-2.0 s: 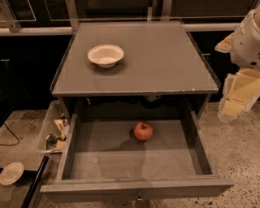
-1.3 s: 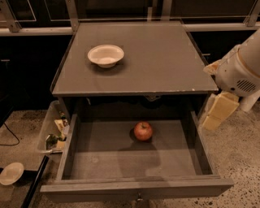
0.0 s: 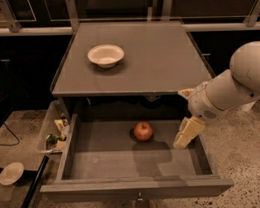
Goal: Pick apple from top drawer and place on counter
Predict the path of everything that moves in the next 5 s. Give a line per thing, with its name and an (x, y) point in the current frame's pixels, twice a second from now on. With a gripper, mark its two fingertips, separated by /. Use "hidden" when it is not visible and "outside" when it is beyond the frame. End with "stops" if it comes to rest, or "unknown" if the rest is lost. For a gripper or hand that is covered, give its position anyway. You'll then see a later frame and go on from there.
robot gripper: (179, 93)/(178, 147) (173, 100)/(171, 150) (166, 106)/(166, 153) (159, 110)/(161, 155) (153, 110)/(156, 154) (149, 112)/(152, 154) (147, 118)/(148, 149) (146, 122)/(145, 144) (146, 122)/(145, 144) (148, 123)/(146, 145) (149, 117)/(147, 140)

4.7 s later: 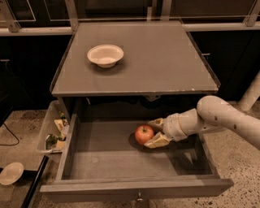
red apple: (145, 135) (146, 127) (148, 119) (150, 111) (154, 104) (157, 95) (164, 77) (165, 64) (162, 58) (159, 60) (156, 62)
robot gripper: (148, 123)/(146, 145) (150, 114)/(148, 138) (151, 105)/(149, 131) (154, 96)/(151, 124) (158, 89)/(154, 117) (162, 81)/(157, 108) (170, 65)/(162, 89) (172, 53)/(163, 74) (169, 48)/(160, 67) (165, 50)/(157, 69) (162, 53)/(154, 71)

